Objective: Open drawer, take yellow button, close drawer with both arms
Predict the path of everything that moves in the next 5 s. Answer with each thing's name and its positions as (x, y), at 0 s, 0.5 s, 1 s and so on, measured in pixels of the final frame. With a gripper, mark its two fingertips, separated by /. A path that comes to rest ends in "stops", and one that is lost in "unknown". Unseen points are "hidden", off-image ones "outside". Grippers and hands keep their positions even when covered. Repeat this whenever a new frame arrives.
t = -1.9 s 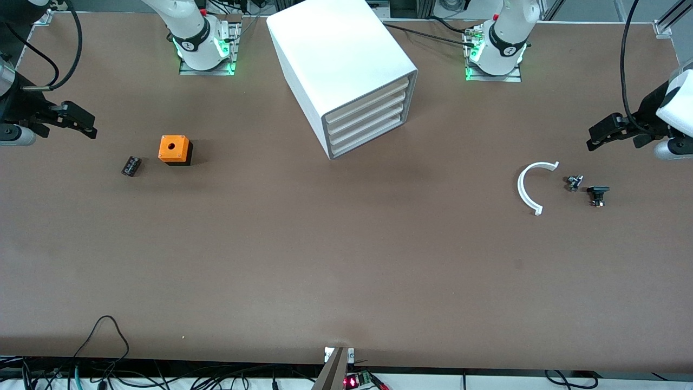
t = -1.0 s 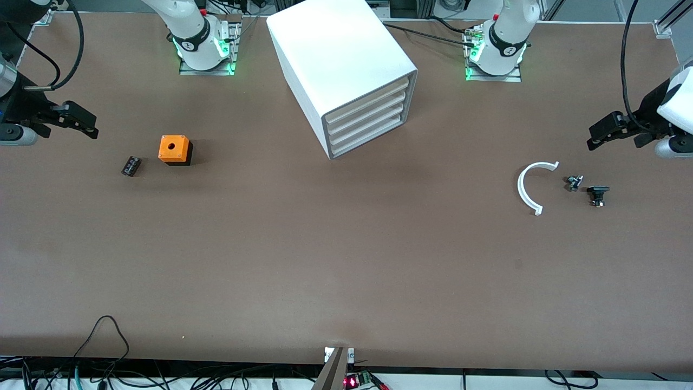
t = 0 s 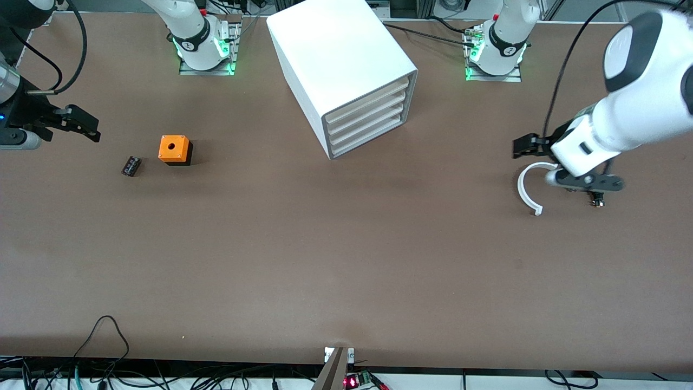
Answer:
white drawer: (356, 77) (356, 77) (356, 77) (356, 77) (361, 85) (377, 116) (384, 126) stops
robot's left gripper: (515, 154)/(553, 159) (426, 130)/(451, 135) (383, 100)/(402, 107) (376, 87)/(390, 92) (383, 98)/(389, 100) (405, 137)/(409, 138) (423, 162)/(436, 164) (504, 187)/(517, 187) (564, 170)/(595, 174) (597, 156)/(636, 149) (602, 156)/(643, 148)
robot's right gripper: (52, 137)/(96, 138) (61, 143)/(104, 144) (101, 150)/(142, 146) (98, 151)/(139, 147) (104, 152)/(145, 148) (148, 164)/(186, 155) (234, 162)/(268, 144) (315, 150)/(340, 119) (365, 144)/(374, 109) (373, 145)/(371, 111) (373, 150)/(369, 118)

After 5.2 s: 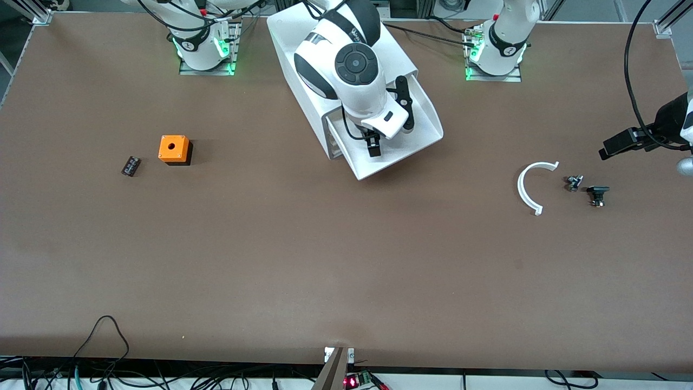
white drawer: (384, 127) (384, 127) (384, 127) (384, 127) (384, 127) (384, 127) (384, 127) (383, 124) (367, 97) (356, 77) (356, 77)
yellow button with black body: hidden hidden hidden hidden (384, 131) (334, 170) (258, 214) (196, 228) (163, 225) (161, 220) (165, 213)
robot's left gripper: (602, 156)/(643, 148) (602, 156)/(642, 148) (602, 156)/(643, 148) (601, 156)/(641, 148) (570, 173)/(608, 165) (498, 199)/(530, 187) (437, 202)/(463, 186) (405, 177)/(433, 165) (379, 141)/(409, 134) (372, 124)/(402, 119) (366, 116)/(396, 113)
robot's right gripper: (374, 150)/(370, 119) (373, 149)/(369, 124) (373, 144)/(370, 131) (375, 143)/(373, 132) (376, 136)/(377, 124) (320, 172)/(326, 160) (242, 210)/(254, 202) (184, 217)/(196, 212) (150, 213)/(161, 209) (149, 213)/(159, 208) (154, 207)/(166, 200)

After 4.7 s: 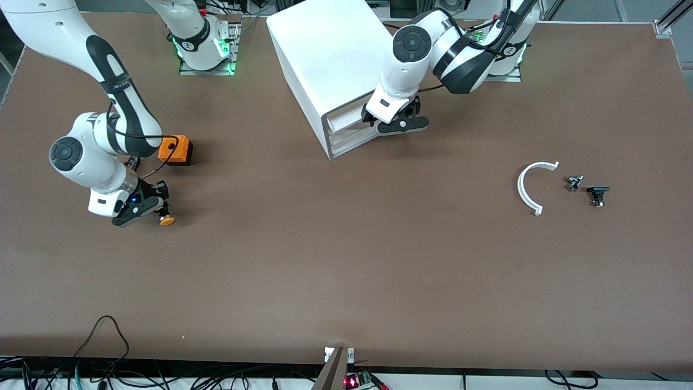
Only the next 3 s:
robot's left gripper: (372, 123)/(401, 119) (367, 117)/(397, 114) (401, 155)/(430, 145) (479, 185)/(511, 173) (570, 163)/(607, 152) (596, 149)/(636, 139) (595, 147)/(635, 138)
robot's right gripper: (154, 209)/(164, 204) (144, 208)/(164, 197) (123, 203)/(156, 190) (131, 176)/(172, 169) (44, 168)/(89, 172) (31, 150)/(78, 154) (25, 144)/(71, 149)

